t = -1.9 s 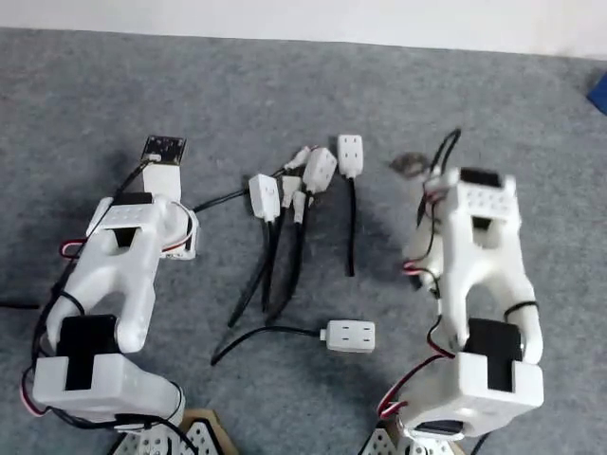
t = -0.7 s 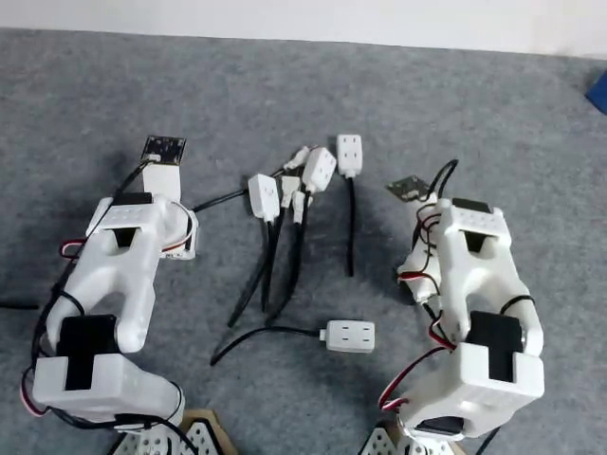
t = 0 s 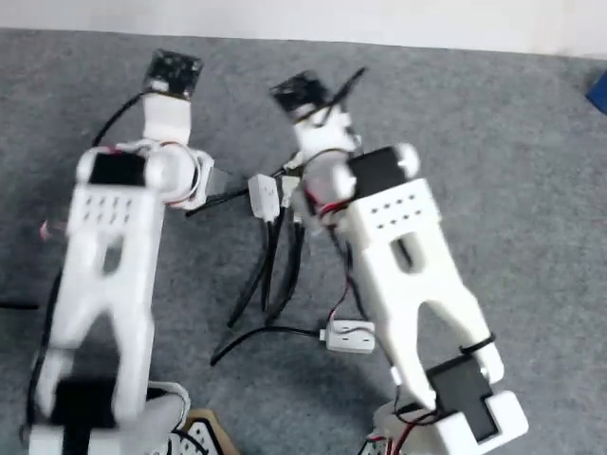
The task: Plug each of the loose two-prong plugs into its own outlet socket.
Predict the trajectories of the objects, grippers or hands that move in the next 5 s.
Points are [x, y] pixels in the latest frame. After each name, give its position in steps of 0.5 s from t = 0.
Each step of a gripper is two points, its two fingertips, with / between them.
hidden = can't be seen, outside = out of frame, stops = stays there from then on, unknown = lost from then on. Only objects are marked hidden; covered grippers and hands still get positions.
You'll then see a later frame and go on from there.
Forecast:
left gripper: [230, 174]/[182, 180] [242, 233]/[174, 230] [267, 238]/[199, 232] [264, 244]/[202, 242] [262, 243]/[199, 242] [269, 249]/[206, 243] [247, 237]/[182, 235] [230, 230]/[164, 231] [225, 229]/[159, 231] stops
right gripper: [313, 224]/[328, 212] [283, 264]/[297, 253] [279, 288]/[292, 277] [260, 282]/[274, 272] [252, 282]/[285, 265] [308, 266]/[337, 251] [295, 258]/[322, 240] [280, 245]/[310, 227] [275, 225]/[308, 210] [283, 214]/[315, 202] [289, 213]/[316, 204]

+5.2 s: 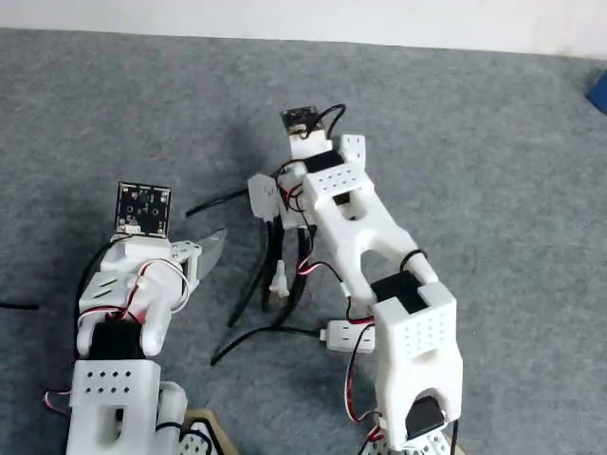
left gripper: [225, 229]/[159, 231] [225, 229]/[159, 231] [225, 229]/[159, 231] [225, 229]/[159, 231] [230, 239]/[167, 234] [246, 248]/[183, 236] [267, 253]/[200, 236] [276, 252]/[204, 240] [276, 258]/[208, 244] [270, 256]/[205, 245] [269, 264]/[211, 252]
right gripper: [291, 214]/[316, 206] [293, 216]/[315, 208] [295, 217]/[314, 210] [293, 218]/[310, 210] [289, 234]/[304, 223] [287, 257]/[301, 246] [283, 278]/[296, 267] [277, 272]/[291, 261] [285, 272]/[299, 260] [319, 281]/[332, 270] [349, 311]/[361, 300]

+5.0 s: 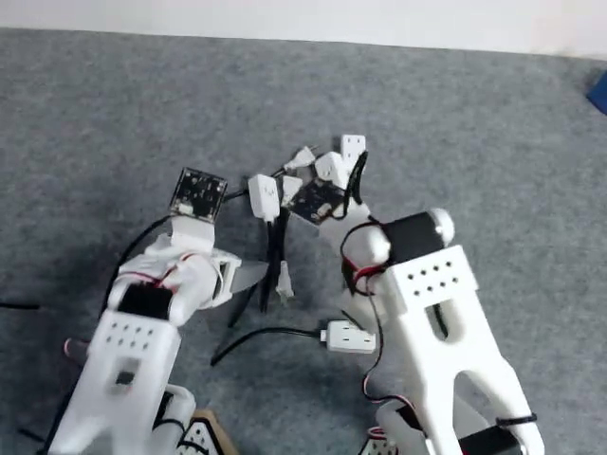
white outlet socket with black cord: [348, 336] [348, 336] [348, 336] [348, 336] [348, 336] [348, 336] [348, 336] [348, 336] [349, 334] [305, 252] hidden
left gripper: [269, 264]/[211, 252] [270, 266]/[215, 254] [270, 266]/[215, 254] [270, 266]/[215, 254] [279, 278]/[230, 260] [302, 308]/[268, 274] [325, 337]/[305, 289] [342, 371]/[347, 320] [348, 349]/[347, 322] [315, 264]/[302, 241] [51, 175]/[32, 164]
right gripper: [349, 311]/[361, 300] [370, 325]/[381, 313] [363, 335]/[375, 322] [362, 338]/[374, 326] [395, 329]/[410, 319] [482, 307]/[503, 300] [569, 284]/[596, 282] [527, 318]/[554, 328] [515, 322]/[541, 334] [497, 317]/[524, 327] [445, 315]/[479, 321]

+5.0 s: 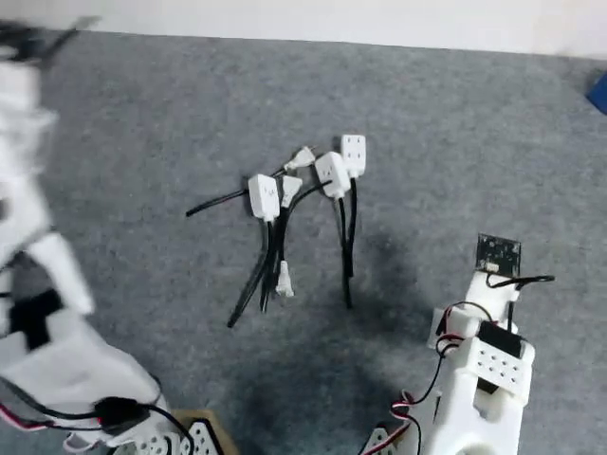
white outlet socket with black cord: [265, 197] [265, 197] [265, 197] [265, 197] [265, 197] [265, 197] [265, 197] [264, 206] [269, 215] [282, 214] [294, 217]
left gripper: [33, 169]/[14, 159] outside outside outside [190, 184]/[148, 172] [277, 203]/[251, 176] [290, 193]/[271, 180] [266, 208]/[241, 196] [288, 223]/[258, 205] [304, 225]/[275, 203] [311, 226]/[285, 203]
right gripper: [442, 315]/[476, 320] [439, 316]/[474, 322] [439, 317]/[473, 322] [437, 316]/[471, 321] [426, 305]/[459, 308] [407, 285]/[442, 284] [401, 286]/[433, 287] stops

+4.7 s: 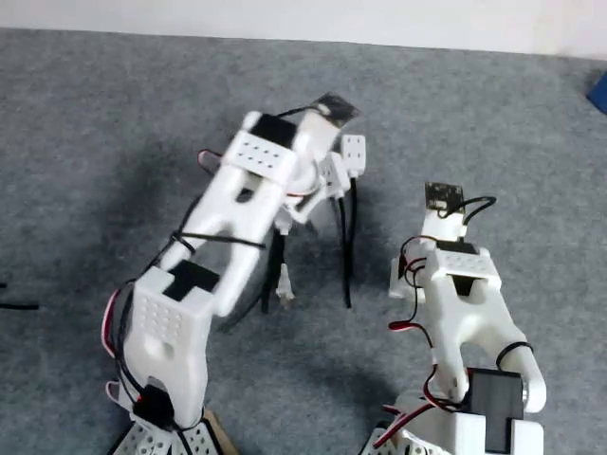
white outlet socket with black cord: [286, 213] [298, 219] [310, 224] [322, 229] [322, 229] [323, 228] [324, 227] [324, 219] [323, 209] [342, 255] [333, 332]
left gripper: [309, 226]/[281, 202] [312, 227]/[287, 203] [315, 227]/[293, 204] [318, 228]/[300, 206] [312, 248]/[306, 210] [312, 256]/[310, 211] [313, 262]/[314, 212] [317, 247]/[315, 206] [321, 228]/[316, 199] [341, 271]/[339, 243] [331, 348]/[331, 320]
right gripper: [401, 286]/[433, 287] [401, 286]/[433, 287] [401, 286]/[433, 287] [401, 286]/[433, 287] [401, 286]/[433, 287] [401, 286]/[433, 287] [401, 286]/[433, 287] [401, 286]/[433, 287] [401, 286]/[433, 287] [439, 292]/[470, 299] [452, 307]/[483, 316]

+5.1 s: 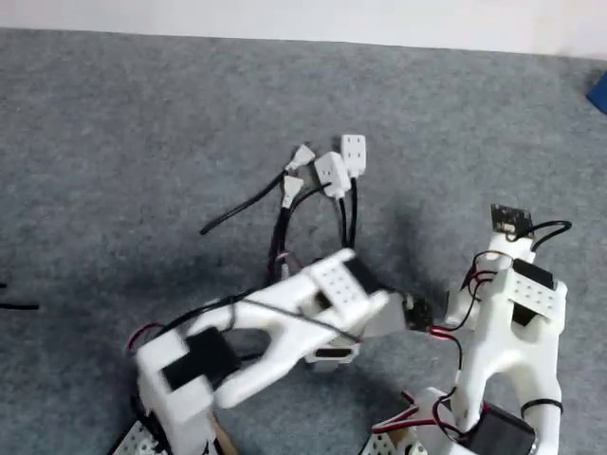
white two-prong plug with black cord: [285, 283] hidden hidden [285, 283] [285, 283] [285, 284] [284, 285] [285, 286] [289, 285] [294, 284] [305, 265]
left gripper: [327, 365]/[328, 337] [325, 365]/[329, 334] [321, 349]/[327, 313] [214, 223]/[197, 214] [182, 216]/[168, 214] stops
right gripper: [453, 311]/[484, 319] [450, 310]/[480, 317] [443, 304]/[473, 311] [393, 226]/[425, 222] [291, 199]/[322, 190] [282, 231]/[311, 219] [273, 263]/[300, 248] [267, 289]/[292, 272] [276, 289]/[296, 274] [284, 288]/[301, 276] [296, 270]/[313, 261]

